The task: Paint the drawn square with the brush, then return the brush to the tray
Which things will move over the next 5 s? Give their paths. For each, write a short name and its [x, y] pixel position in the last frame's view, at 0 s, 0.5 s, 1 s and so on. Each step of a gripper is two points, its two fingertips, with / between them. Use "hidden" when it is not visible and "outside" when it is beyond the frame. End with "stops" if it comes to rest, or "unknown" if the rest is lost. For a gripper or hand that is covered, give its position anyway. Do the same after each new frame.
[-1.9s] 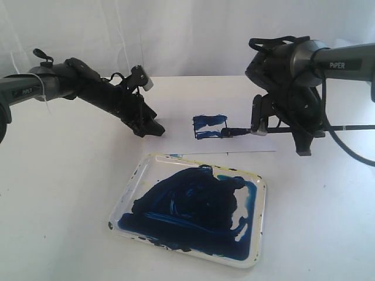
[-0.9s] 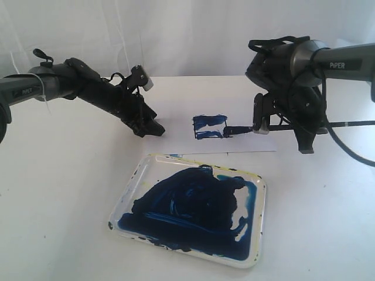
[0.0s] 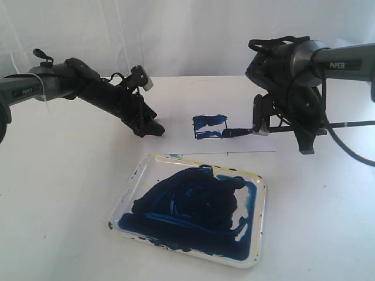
black paintbrush: [301, 128] [303, 129] [298, 128] [293, 119] [286, 101] [284, 92] [284, 89] [282, 85] [281, 85] [284, 95] [285, 93]
robot's right gripper: [349, 126]/[349, 120] [349, 128]/[350, 123] [338, 123]/[339, 117] [340, 117]/[341, 112] [335, 85]/[335, 80] [337, 70]/[335, 65] [329, 77]/[327, 72] [334, 72]/[332, 66] [332, 74]/[330, 68] [333, 79]/[332, 74] [337, 83]/[336, 78]

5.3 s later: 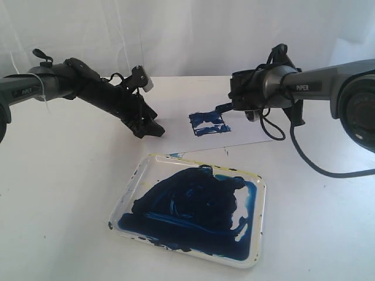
black paintbrush: [285, 92] [288, 98] [281, 88] [287, 104] [286, 104] [282, 104] [276, 104] [269, 103] [263, 101] [261, 99] [258, 98]
robot's right gripper: [337, 78]/[336, 72] [335, 86]/[334, 80] [332, 77]/[331, 72] [335, 90]/[334, 84] [328, 91]/[326, 86] [331, 93]/[329, 88] [314, 92]/[313, 87] [320, 88]/[318, 82] [309, 86]/[308, 81] stops

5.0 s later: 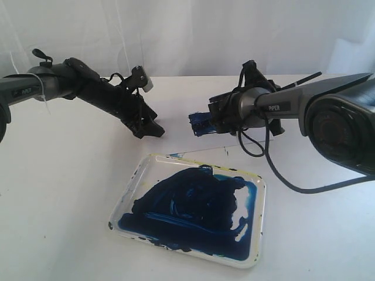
black paintbrush: [258, 98] [261, 97] [266, 92] [265, 94] [265, 95] [279, 97] [272, 96] [264, 96] stops
robot's right gripper: [307, 84]/[306, 79] [311, 82]/[309, 77] [320, 79]/[318, 73] [310, 80]/[308, 75] [314, 80]/[312, 75] [331, 83]/[330, 78] [322, 77]/[321, 72] [313, 79]/[311, 73] [315, 79]/[313, 74] [316, 84]/[315, 79] [317, 82]/[316, 77]

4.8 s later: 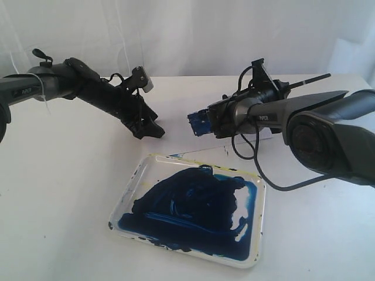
black paintbrush: [264, 97] [264, 100] [271, 105] [278, 111] [280, 109] [281, 111] [293, 107] [285, 117] [287, 147] [298, 179] [282, 185]
robot's right gripper: [316, 81]/[316, 75] [317, 84]/[316, 79] [320, 79]/[319, 73] [327, 91]/[325, 85] [327, 95]/[326, 89] [330, 94]/[329, 89] [349, 101]/[349, 95] [336, 101]/[337, 95] [344, 160]/[342, 154] [340, 182]/[338, 176] [323, 181]/[322, 175]

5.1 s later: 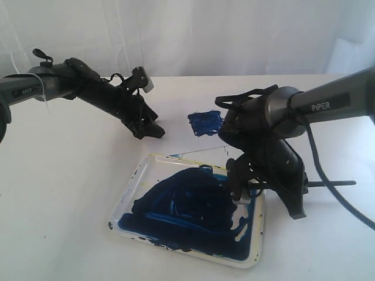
robot's left gripper: [155, 120]/[164, 136] [155, 120]/[164, 136] [154, 105]/[163, 122] [136, 112]/[137, 113] [77, 115]/[79, 115] [61, 121]/[63, 121] [14, 118]/[17, 118] outside outside outside outside
robot's right gripper: [320, 181]/[319, 175] [316, 185]/[314, 168] [306, 167]/[306, 150] [305, 138]/[305, 138] [346, 133]/[346, 133] [358, 118]/[358, 118] [342, 125]/[342, 125] outside outside outside outside

